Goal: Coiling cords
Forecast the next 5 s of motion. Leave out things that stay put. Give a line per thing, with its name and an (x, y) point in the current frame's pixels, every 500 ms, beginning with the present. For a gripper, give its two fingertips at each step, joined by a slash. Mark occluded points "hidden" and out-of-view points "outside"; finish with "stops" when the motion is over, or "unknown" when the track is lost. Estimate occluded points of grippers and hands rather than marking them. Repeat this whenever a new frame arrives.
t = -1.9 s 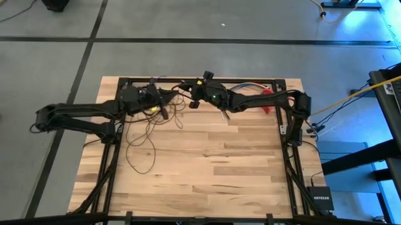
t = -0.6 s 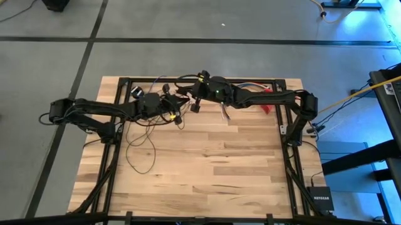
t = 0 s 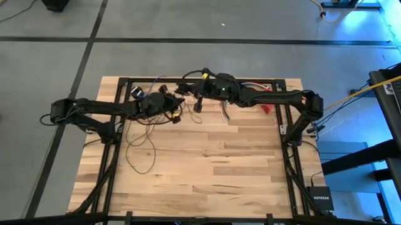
robot's left gripper: (184, 100)/(184, 100) (188, 103)/(190, 107) (192, 103)/(193, 106) (178, 92)/(178, 93) (166, 87)/(166, 88) (178, 95)/(178, 95) (192, 99)/(192, 100) (191, 103)/(191, 104) (192, 106)/(192, 106) (189, 102)/(189, 102) (186, 103)/(186, 103)

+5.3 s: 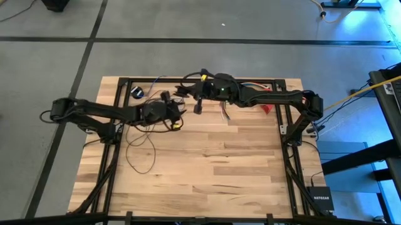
robot's left gripper: (185, 104)/(186, 109) (174, 105)/(176, 112) (179, 111)/(180, 118) (177, 109)/(179, 116) (177, 109)/(179, 116) (189, 106)/(191, 114) (194, 105)/(196, 112) (195, 108)/(195, 108) (185, 99)/(185, 99) (168, 93)/(168, 93) (163, 84)/(163, 84)

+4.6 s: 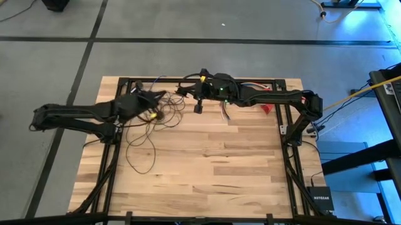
robot's left gripper: (165, 91)/(166, 91) (165, 86)/(165, 86) (175, 102)/(176, 104) (193, 110)/(195, 116) (202, 111)/(203, 117) (203, 113)/(203, 115) (195, 105)/(195, 106) (175, 94)/(175, 94) (163, 89)/(163, 89) (181, 94)/(181, 95) (192, 102)/(192, 103)

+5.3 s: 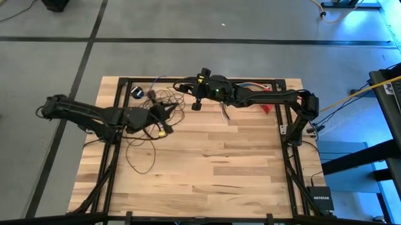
robot's left gripper: (179, 103)/(179, 103) (162, 91)/(166, 98) (164, 91)/(167, 96) (172, 91)/(175, 96) (174, 93)/(174, 93) (168, 89)/(168, 89) (189, 98)/(189, 98) (194, 101)/(194, 102) (195, 99)/(195, 99) (185, 101)/(185, 101) (183, 102)/(183, 102)
robot's right gripper: (185, 85)/(185, 84) (185, 85)/(185, 85) (185, 84)/(185, 84) (185, 84)/(185, 84) (185, 85)/(185, 84) (185, 85)/(185, 85) (186, 84)/(186, 84) (184, 86)/(184, 86) (181, 86)/(181, 86) (178, 85)/(178, 85) (176, 79)/(176, 79)

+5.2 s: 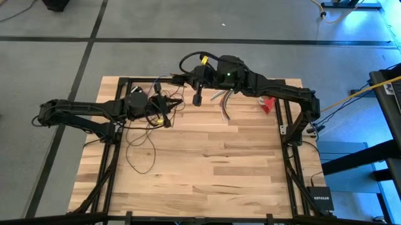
robot's left gripper: (183, 102)/(183, 102) (170, 88)/(170, 88) (161, 85)/(161, 85) (172, 92)/(172, 92) (185, 100)/(185, 100) (183, 104)/(183, 104) (175, 112)/(175, 112) (165, 95)/(166, 99) (167, 99)/(168, 107) (170, 104)/(170, 110) (171, 107)/(171, 107)
robot's right gripper: (177, 77)/(177, 77) (184, 87)/(184, 86) (185, 91)/(185, 90) (180, 83)/(180, 83) (177, 82)/(177, 82) (179, 80)/(179, 80) (187, 85)/(187, 84) (181, 97)/(181, 97) (178, 108)/(178, 108) (175, 108)/(175, 107) (174, 109)/(174, 108)

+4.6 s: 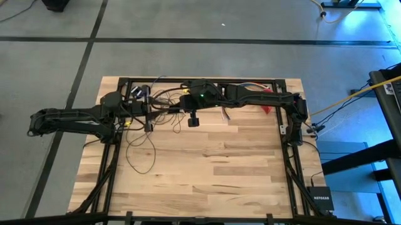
robot's left gripper: (170, 105)/(171, 110) (171, 107)/(171, 107) (171, 107)/(171, 107) (171, 107)/(171, 107) (170, 102)/(170, 102) (170, 102)/(170, 102) (170, 101)/(170, 101) (170, 101)/(170, 101) (169, 103)/(169, 103) stops
robot's right gripper: (174, 108)/(174, 108) (174, 109)/(174, 108) (176, 109)/(176, 105) (193, 102)/(194, 95) (205, 121)/(206, 114) (194, 117)/(195, 110) (188, 118)/(189, 111) (184, 115)/(185, 112) (187, 106)/(187, 106) (182, 110)/(182, 109) (193, 111)/(194, 104)

